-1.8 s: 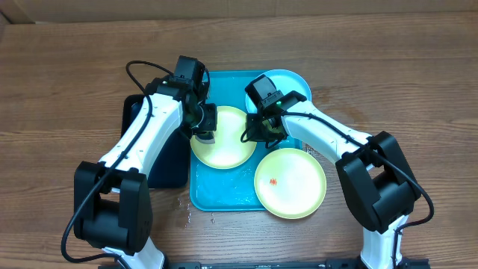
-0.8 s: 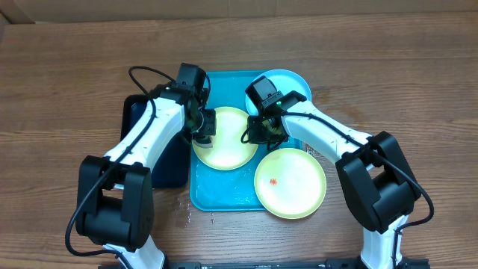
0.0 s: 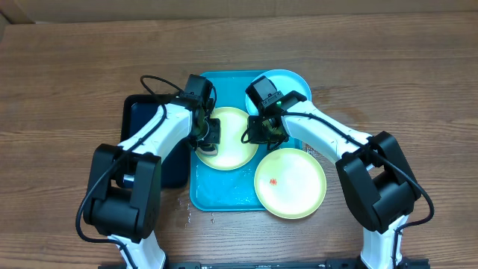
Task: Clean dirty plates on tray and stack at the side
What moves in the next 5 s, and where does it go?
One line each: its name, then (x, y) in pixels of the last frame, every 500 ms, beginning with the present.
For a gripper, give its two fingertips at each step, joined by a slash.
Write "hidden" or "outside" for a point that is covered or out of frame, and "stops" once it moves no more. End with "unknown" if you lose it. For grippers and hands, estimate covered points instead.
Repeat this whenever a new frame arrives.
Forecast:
green sponge: (208, 149) (217, 148) (213, 147) (210, 146) (218, 147) (228, 144) (226, 127) (222, 141) (219, 148) (212, 149) (209, 150)
robot's left gripper: (208, 141)/(208, 141) (218, 142)/(218, 142) (221, 129)/(221, 129) (210, 139)/(210, 139) (213, 141)/(213, 141) (232, 144)/(232, 144) (227, 125)/(227, 125) (226, 136)/(226, 136) (221, 140)/(221, 140) (211, 141)/(211, 141) (210, 145)/(210, 145)

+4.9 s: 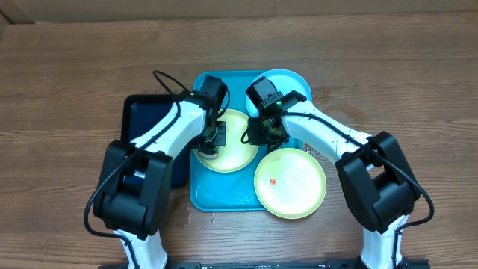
green sponge: (208, 151) (211, 148) (215, 146) (222, 147) (230, 148) (224, 144) (221, 154) (221, 154) (221, 154) (226, 152) (233, 148)
robot's left gripper: (208, 145)/(209, 145) (227, 145)/(227, 145) (220, 133)/(220, 133) (219, 140)/(219, 140) (233, 143)/(233, 143) (222, 139)/(222, 139) (222, 147)/(223, 147) (223, 147)/(223, 147) (223, 147)/(223, 147) (225, 147)/(225, 147) (236, 148)/(237, 148)

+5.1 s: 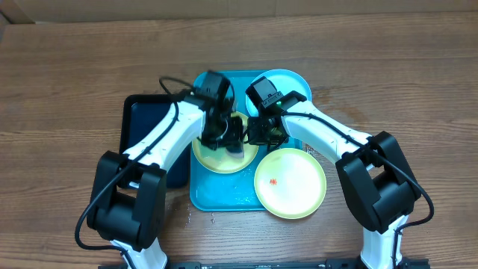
green sponge: (235, 147) (221, 148) (222, 153) (211, 146) (170, 146) (159, 160) stops
robot's left gripper: (237, 141)/(237, 141) (221, 139)/(222, 139) (218, 148)/(218, 148) (230, 144)/(230, 144) (161, 139)/(161, 139) (154, 159)/(158, 158) (145, 149)/(160, 143) (116, 134)/(145, 121) (98, 148)/(138, 128) (66, 164)/(104, 135) (67, 164)/(104, 135)

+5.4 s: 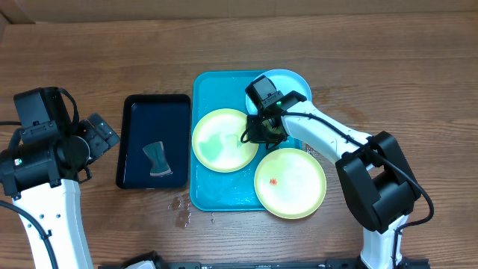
yellow plate: (225, 140) (225, 140) (224, 140) (224, 139) (220, 126) (200, 114) (175, 105) (162, 91) (149, 73) (116, 57) (96, 47)
robot's right gripper: (256, 140)/(260, 140) (256, 139)/(260, 139) (255, 138)/(259, 138) (258, 141)/(258, 141) (255, 126)/(255, 126) (243, 111)/(243, 111) (209, 106)/(209, 106) (205, 89)/(205, 88) (191, 63)/(191, 63) (153, 41)/(153, 41) (143, 38)/(143, 38)

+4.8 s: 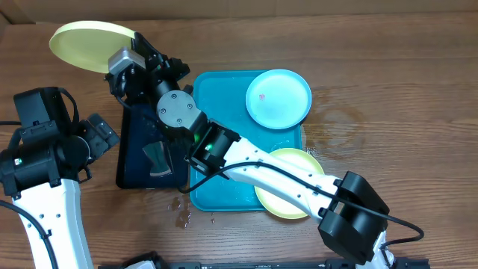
yellow plate: (96, 47) (97, 46) (124, 63) (217, 59) (312, 71) (353, 95) (349, 105) (342, 108) stops
robot's right gripper: (143, 38)/(143, 38) (144, 38)/(144, 38) (170, 55)/(170, 55) (251, 69)/(251, 69) (358, 89)/(358, 89) (390, 112)/(390, 112) (377, 130)/(377, 130) (361, 134)/(368, 140) (349, 141)/(362, 145) (324, 178)/(336, 180) (324, 185)/(327, 186)

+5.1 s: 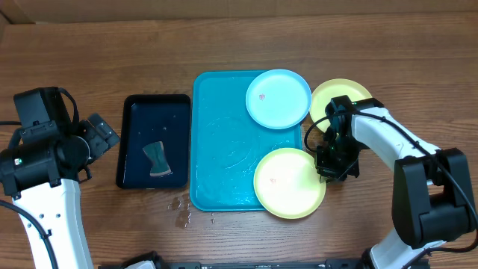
yellow plate with red stain: (289, 183) (254, 159) (244, 159) (240, 158) (240, 158) (240, 158) (237, 157) (238, 154) stops
robot's left gripper: (67, 164)/(104, 134) (67, 164)/(104, 134) (67, 164)/(104, 134) (67, 164)/(104, 134) (67, 164)/(104, 134) (67, 164)/(104, 134) (67, 164)/(104, 134) (67, 164)/(104, 134) (102, 151)/(118, 138) (136, 152)/(151, 144) (143, 156)/(159, 148)
robot's right gripper: (321, 184)/(323, 184) (284, 165)/(284, 165) (267, 158)/(281, 159) (256, 135)/(290, 139) (267, 149)/(285, 152) (267, 165)/(277, 168) (270, 168)/(270, 168) (273, 163)/(273, 163) stops

